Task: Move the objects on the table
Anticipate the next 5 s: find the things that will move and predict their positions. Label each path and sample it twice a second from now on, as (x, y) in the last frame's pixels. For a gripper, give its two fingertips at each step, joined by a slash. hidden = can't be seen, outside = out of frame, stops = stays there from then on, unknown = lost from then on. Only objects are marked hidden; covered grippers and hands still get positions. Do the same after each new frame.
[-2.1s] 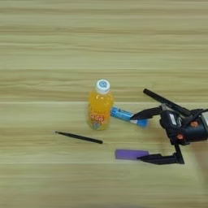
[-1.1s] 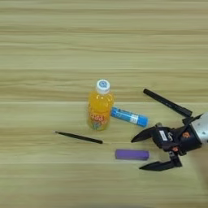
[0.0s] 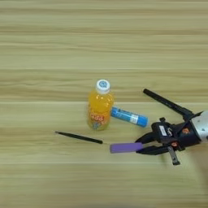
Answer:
purple rectangular block: (126, 148) (126, 137) (135, 114) (145, 105) (143, 110) stops
black robot gripper: (135, 142)/(136, 152) (135, 132)/(135, 142) (145, 111)/(143, 120) (154, 103)/(152, 112) (153, 109)/(150, 117) (150, 103)/(147, 115) (150, 87)/(144, 108) (157, 73)/(147, 99) (165, 76)/(153, 100) (167, 83)/(155, 105) (170, 90)/(159, 109)

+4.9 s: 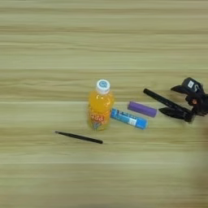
black marker pen: (168, 103) (168, 103) (168, 103) (168, 102) (166, 95) (162, 95) (162, 115) (162, 135) (161, 147) (161, 145) (160, 145)
black robot gripper: (171, 89)/(159, 110) (169, 95)/(161, 109) (168, 98)/(163, 107) (169, 99)/(165, 105) (167, 92)/(163, 98) (162, 91)/(159, 98) (161, 111)/(160, 119) (161, 131)/(160, 140) (159, 139)/(160, 152) (155, 130)/(157, 150) (155, 100)/(156, 130)

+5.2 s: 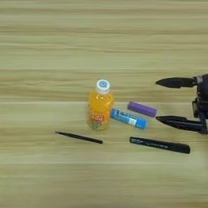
orange juice bottle: (100, 106) (100, 106) (100, 106) (99, 106) (98, 106) (96, 108) (98, 103) (110, 88) (121, 72) (125, 74) (126, 73)
black robot gripper: (156, 83)/(156, 118) (134, 85)/(133, 118) (118, 89)/(116, 122) (106, 91)/(103, 125) (97, 90)/(94, 121) (94, 93)/(91, 119) (97, 90)/(93, 111) (109, 77)/(103, 94) (121, 65)/(113, 77) (126, 66)/(118, 77) (127, 66)/(117, 79)

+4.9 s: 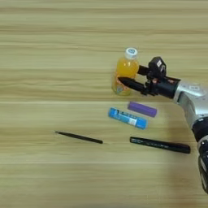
blue glue stick: (127, 118) (127, 118) (127, 118) (127, 118) (127, 118) (126, 120) (124, 124) (123, 128) (120, 131) stops
black robot gripper: (126, 67)/(118, 78) (128, 65)/(116, 82) (130, 67)/(117, 84) (139, 73)/(124, 90) (142, 81)/(131, 101) (141, 90)/(131, 112) (138, 96)/(129, 120) (136, 100)/(130, 126) (135, 103)/(130, 131) (139, 105)/(132, 130) (139, 108)/(133, 126)

